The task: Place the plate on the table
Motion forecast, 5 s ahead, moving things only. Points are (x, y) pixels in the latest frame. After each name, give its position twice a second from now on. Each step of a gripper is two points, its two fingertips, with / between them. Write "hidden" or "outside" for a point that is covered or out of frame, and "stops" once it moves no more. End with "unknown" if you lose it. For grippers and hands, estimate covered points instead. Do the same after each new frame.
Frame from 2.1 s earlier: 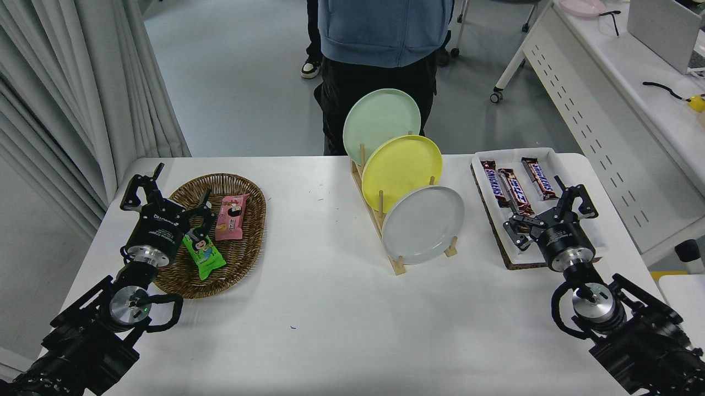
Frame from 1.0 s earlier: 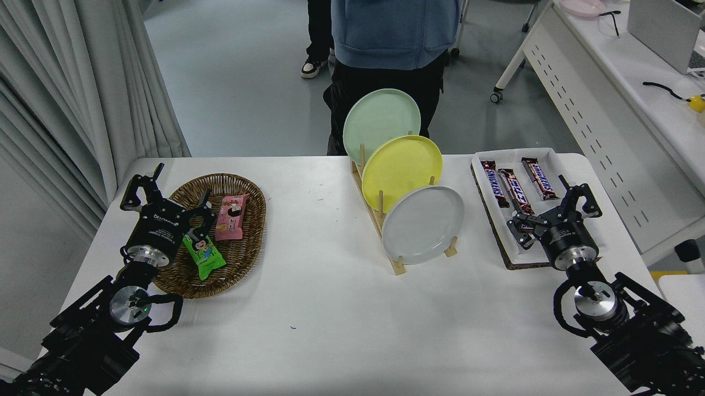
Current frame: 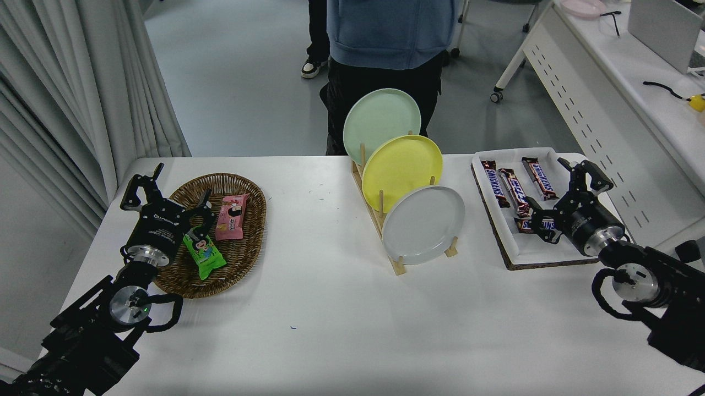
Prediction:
robot's right gripper: (566, 160)/(534, 194) (547, 162)/(534, 204) (543, 162)/(533, 207) (512, 134)/(507, 182) (467, 147)/(467, 194) (439, 154)/(440, 199) (430, 158)/(430, 201) (427, 168)/(428, 201) (428, 171)/(428, 194) (429, 169)/(429, 188) (431, 170)/(431, 184)

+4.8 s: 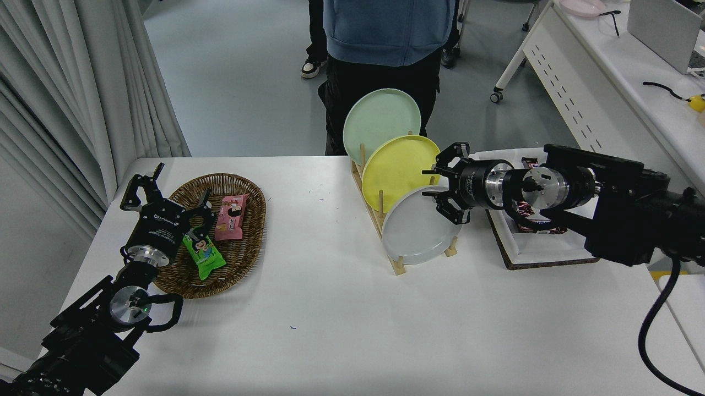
grey plate: (423, 224) (423, 224) (423, 224) (423, 224) (423, 224) (422, 213) (409, 168) (395, 139) (369, 145) (332, 202) (327, 275)
robot's right gripper: (430, 169)/(429, 186) (432, 172)/(432, 184) (432, 175)/(432, 185) (433, 176)/(433, 182) (434, 180)/(434, 180) (436, 173)/(436, 173) (432, 121)/(432, 121) (418, 74)/(418, 74) (404, 78)/(404, 78) (363, 145)/(363, 145) (365, 238)/(365, 238)

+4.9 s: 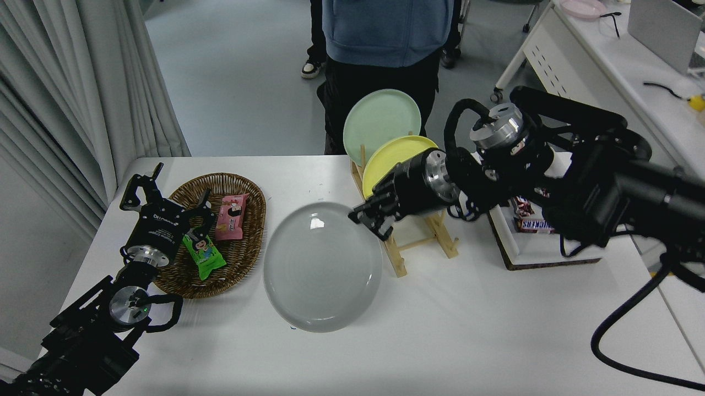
grey plate: (323, 266) (343, 309) (343, 327) (341, 329) (341, 330) (343, 331) (346, 332) (350, 338) (352, 343) stops
robot's right gripper: (360, 222)/(360, 222) (383, 278)/(383, 278) (386, 302)/(386, 302) (383, 309)/(383, 309) (384, 311)/(384, 311) (387, 312)/(387, 312) (388, 313)/(388, 313) (407, 305)/(380, 320) (394, 291)/(365, 312) (397, 232)/(373, 263) (412, 120)/(383, 158)

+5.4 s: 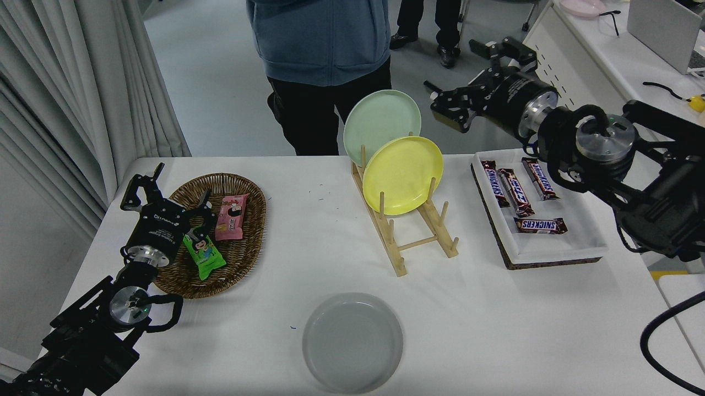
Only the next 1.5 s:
robot's right gripper: (486, 40)/(442, 77) (560, 40)/(512, 76) (580, 86)/(532, 112) (539, 145)/(498, 170)

